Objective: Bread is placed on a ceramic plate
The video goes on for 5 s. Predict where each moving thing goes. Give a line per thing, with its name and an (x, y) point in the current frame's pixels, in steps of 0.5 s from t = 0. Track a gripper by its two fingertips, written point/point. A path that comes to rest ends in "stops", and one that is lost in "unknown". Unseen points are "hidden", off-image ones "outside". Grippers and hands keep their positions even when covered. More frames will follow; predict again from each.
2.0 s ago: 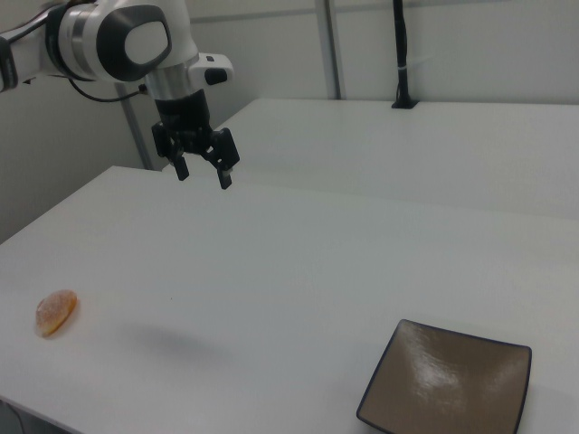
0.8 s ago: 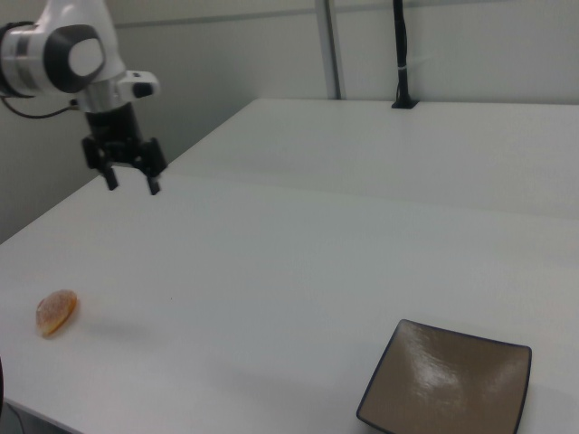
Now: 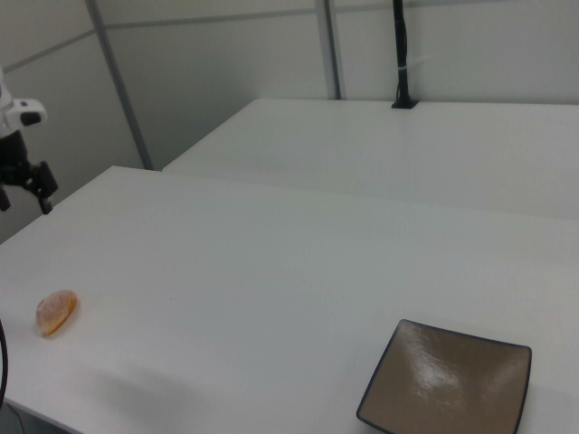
oval bread roll: (56, 313) (56, 313) (56, 313) (57, 313) (57, 313) (65, 303) (76, 289) (93, 271) (130, 241) (167, 212) (221, 210)
gripper: (48, 211)/(8, 207) (37, 264)/outside (53, 293)/(16, 292) (67, 304)/(31, 305) (71, 309)/(37, 311) (64, 313)/(49, 314) (71, 304)/(62, 304) (95, 270)/(86, 269) (126, 228)/(117, 227) (165, 205)/(156, 204) (224, 211)/(213, 209)

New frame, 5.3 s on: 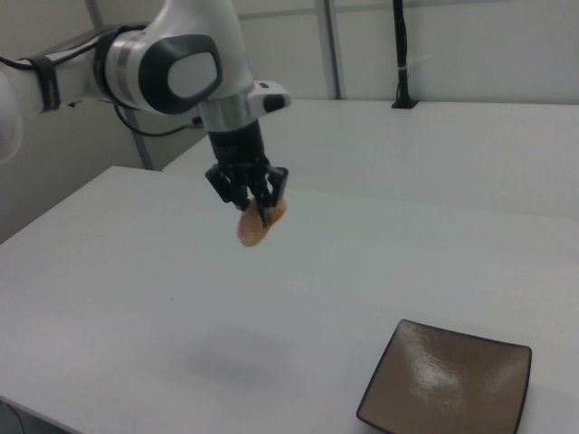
oval bread roll: (261, 220) (321, 266) (381, 313) (414, 343) (422, 360) (431, 376) (433, 380) stops
gripper: (266, 224)/(253, 222) (338, 260)/(323, 259) (405, 318)/(389, 317) (431, 359)/(414, 358) (453, 376)/(421, 374) (462, 375)/(410, 371) (443, 319)/(384, 317) (361, 231)/(307, 223) (271, 185)/(233, 167) (202, 174)/(168, 160) (212, 170)/(174, 159)

